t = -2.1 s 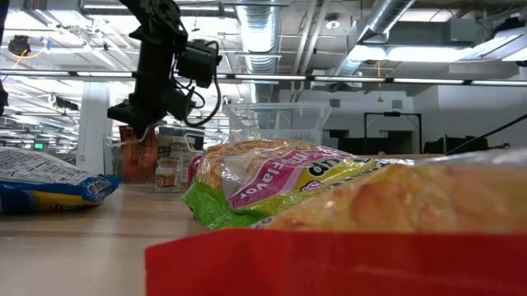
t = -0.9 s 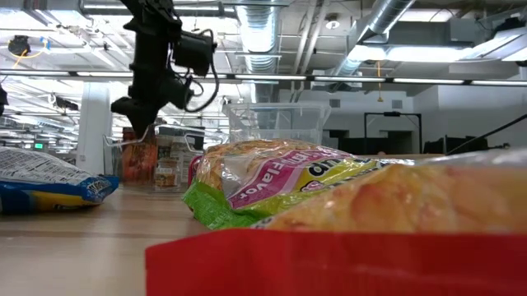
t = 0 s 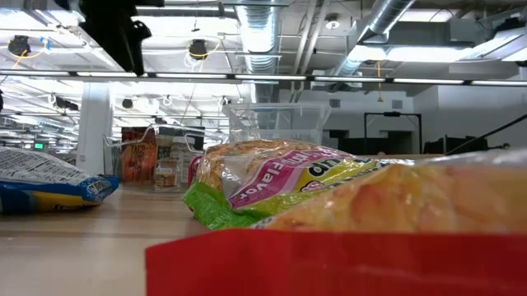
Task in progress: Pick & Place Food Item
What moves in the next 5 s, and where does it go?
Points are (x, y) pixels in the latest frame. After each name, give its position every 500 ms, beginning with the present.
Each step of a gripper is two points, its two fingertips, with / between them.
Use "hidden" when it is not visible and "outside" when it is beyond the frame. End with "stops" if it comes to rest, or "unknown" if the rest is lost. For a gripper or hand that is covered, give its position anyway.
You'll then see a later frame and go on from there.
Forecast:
blue soy sauce ramen packet: (43, 181) (43, 181) (43, 181) (43, 181) (42, 182) (41, 183) (48, 161) (66, 102) (57, 123) (43, 155) (29, 185)
robot's left gripper: (142, 77)/(133, 74) (113, 33)/(84, 12) (125, 46)/(88, 27) (121, 53)/(78, 35) (89, 180)/(38, 194) (95, 183)/(67, 194) (95, 180)/(95, 180) outside (102, 77)/(101, 76) (111, 30)/(93, 9) (91, 13)/outside

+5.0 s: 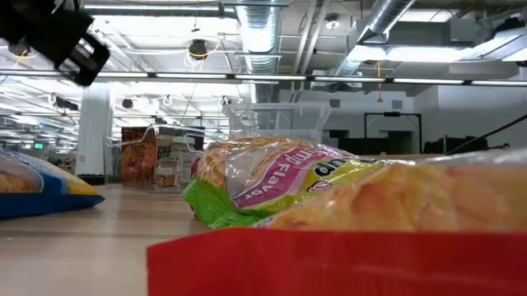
blue soy sauce ramen packet: (29, 185) (29, 185) (29, 185) (29, 185) (37, 175) (87, 123) (213, 41) (260, 55) (278, 95) (277, 140) (277, 141)
robot's left gripper: (91, 13)/outside (83, 97)/(36, 86) (27, 135)/outside (9, 162)/outside outside (83, 96)/(83, 96) (234, 23)/(234, 23) (280, 30)/(280, 30) (286, 92)/(286, 92) (280, 128)/(280, 128) (280, 128)/(280, 128)

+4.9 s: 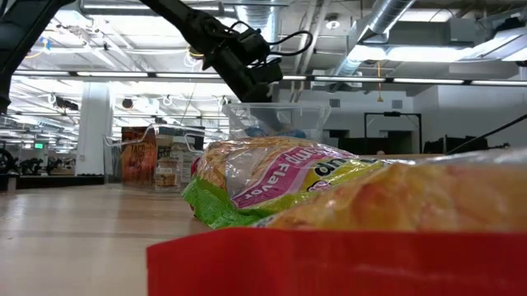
dark red roast beef ramen packet: hidden hidden hidden hidden hidden hidden hidden hidden (240, 162) (213, 98) (148, 103)
robot's left gripper: (280, 128)/(280, 129) (280, 127)/(281, 128) (288, 66)/(289, 65) outside outside (187, 113)/(171, 120) (217, 141)/(199, 170) (235, 145)/(215, 177) (230, 149)/(229, 150) (210, 24)/(210, 24) (133, 54)/(133, 54)

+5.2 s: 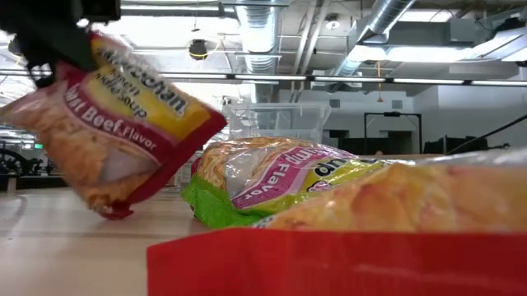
dark red roast beef ramen packet: (113, 123) (111, 166) (110, 181) (107, 183) (107, 183) (113, 183) (164, 117) (216, 51) (258, 39) (279, 102) (274, 132)
robot's left gripper: (102, 69)/(102, 69) (114, 131)/(114, 127) (107, 128)/(103, 114) (147, 49)/(135, 32) (146, 134)/(126, 137) (145, 163)/(127, 166) (148, 143)/(148, 143) outside (272, 0)/(272, 0) (281, 94)/(281, 94) (272, 119)/(272, 119)

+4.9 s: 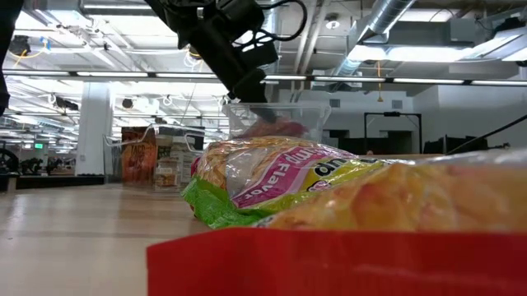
dark red roast beef ramen packet: (273, 133) (277, 129) (279, 139) (280, 145) stops
robot's left gripper: (273, 121)/(273, 121) (278, 116)/(278, 116) (282, 109)/(284, 109) (279, 8)/(279, 0) outside outside outside outside outside stops
robot's right gripper: outside outside outside outside outside outside outside outside outside (449, 31)/(452, 36) (464, 73)/(469, 76)

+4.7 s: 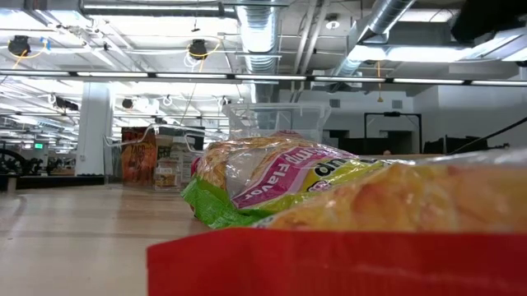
robot's right gripper: (453, 38)/(456, 42) (476, 109)/(483, 110) (464, 169)/(495, 170) (467, 176)/(499, 179) (490, 204)/(523, 204) (484, 206)/(517, 202) (513, 218)/outside outside outside (513, 208)/outside (513, 218)/outside

